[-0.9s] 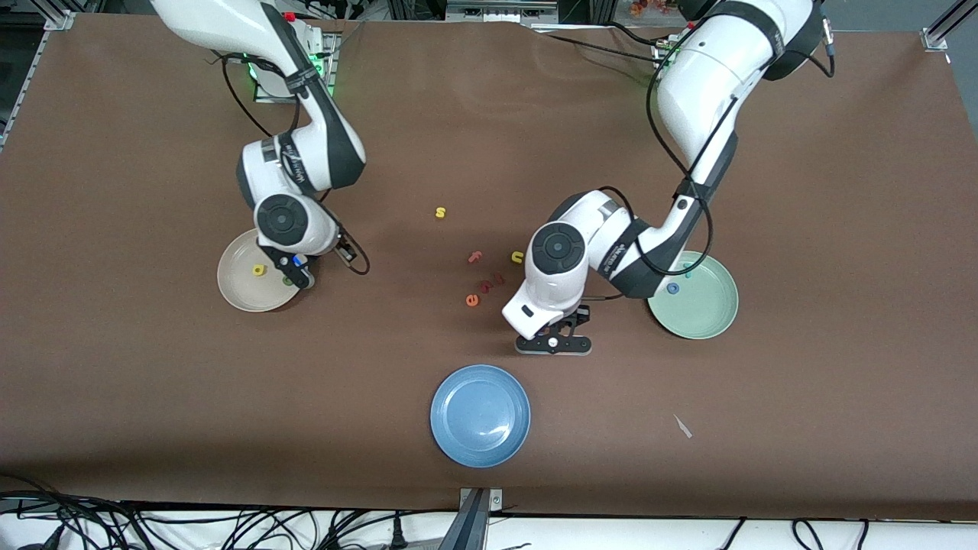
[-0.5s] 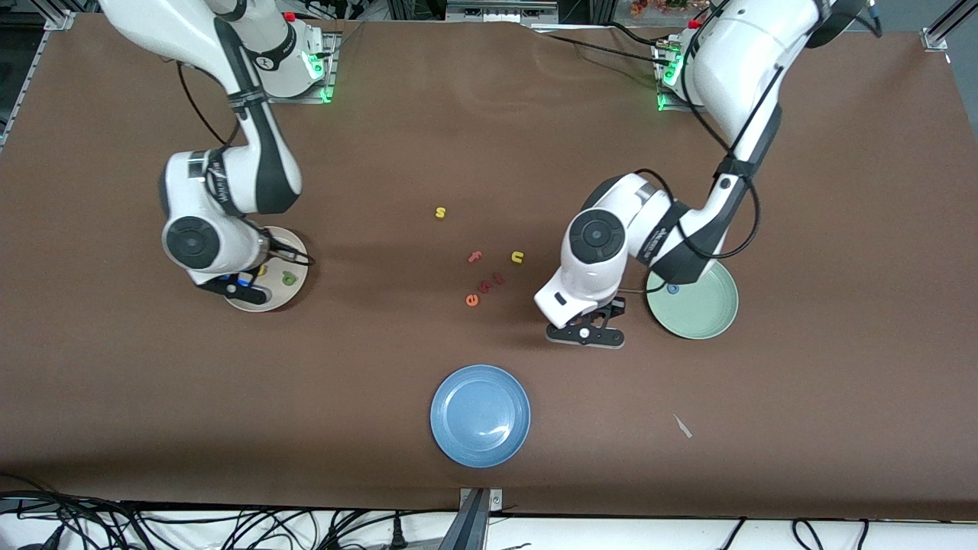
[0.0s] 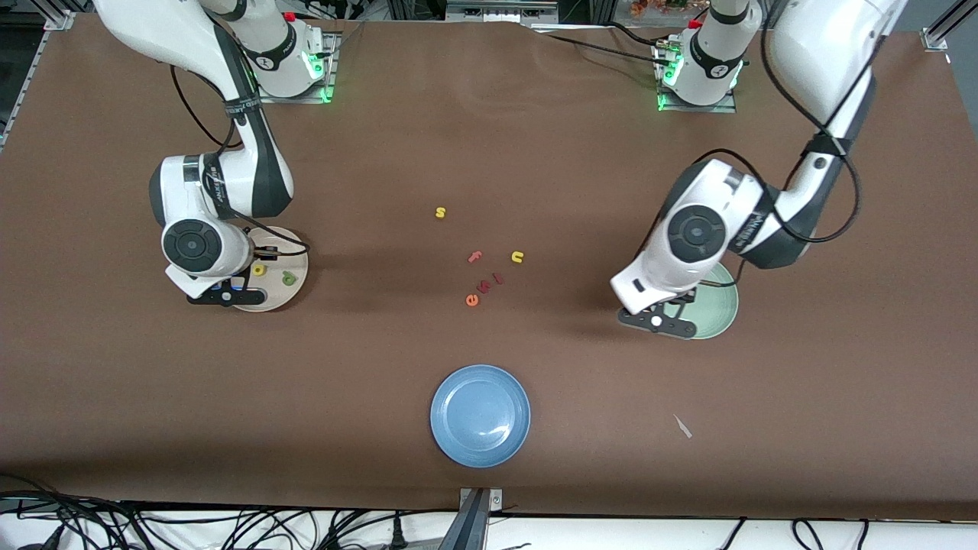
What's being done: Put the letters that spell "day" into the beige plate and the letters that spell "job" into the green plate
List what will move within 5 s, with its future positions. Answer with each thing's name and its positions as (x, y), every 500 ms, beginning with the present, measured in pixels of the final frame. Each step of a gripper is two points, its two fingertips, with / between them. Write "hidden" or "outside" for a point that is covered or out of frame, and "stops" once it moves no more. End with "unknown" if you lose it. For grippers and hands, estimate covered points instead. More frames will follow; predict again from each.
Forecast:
robot's left gripper: (639, 296)/(652, 299) (676, 296)/(688, 299) (698, 294)/(709, 297) (703, 299)/(714, 302) (703, 304)/(713, 307) (693, 302)/(724, 311) (691, 302)/(732, 314) (692, 296)/(736, 309) (700, 278)/(752, 290) (727, 257)/(787, 270) (755, 241)/(816, 257)
robot's right gripper: (242, 254)/(255, 255) (231, 263)/(264, 263) (239, 252)/(286, 252) (263, 237)/(311, 236) (279, 230)/(327, 230) (275, 234)/(322, 231) (223, 241)/(273, 242) (138, 219)/(192, 227) (114, 195)/(177, 203) (111, 188)/(172, 197) (104, 178)/(164, 189)

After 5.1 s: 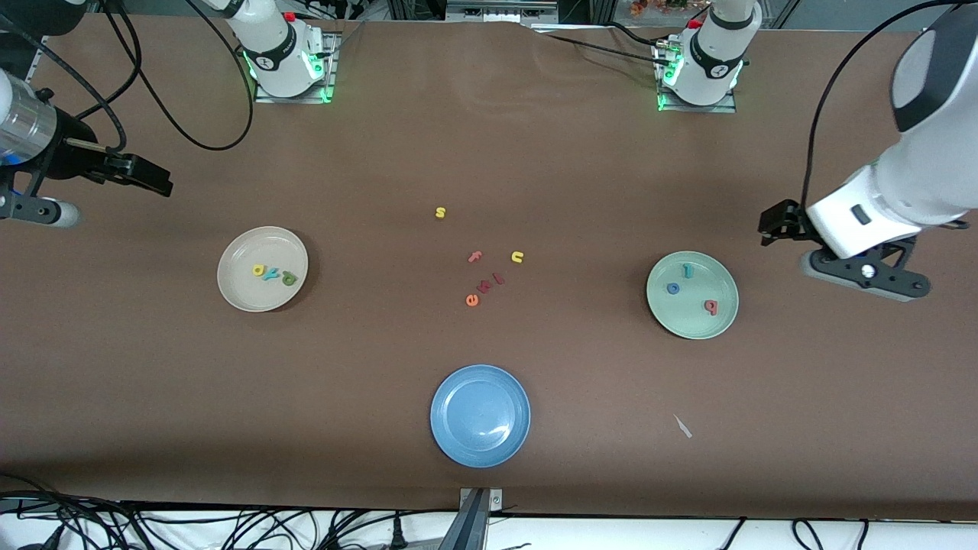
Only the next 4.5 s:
robot's left gripper: (764, 239)/(825, 256) (774, 224)/(835, 238) (769, 212)/(829, 226) (770, 208)/(829, 222) (777, 209)/(835, 219) (785, 201)/(845, 211) (786, 202)/(845, 212) (787, 202)/(847, 212) (800, 201)/(861, 209) (807, 203)/(867, 210)
robot's right gripper: (108, 179)/(167, 190) (128, 180)/(186, 193) (148, 178)/(206, 191) (153, 176)/(210, 192) (155, 177)/(212, 193) (157, 178)/(213, 194) (156, 180)/(212, 197) (152, 182)/(208, 199) (142, 190)/(200, 201) (133, 196)/(192, 202)

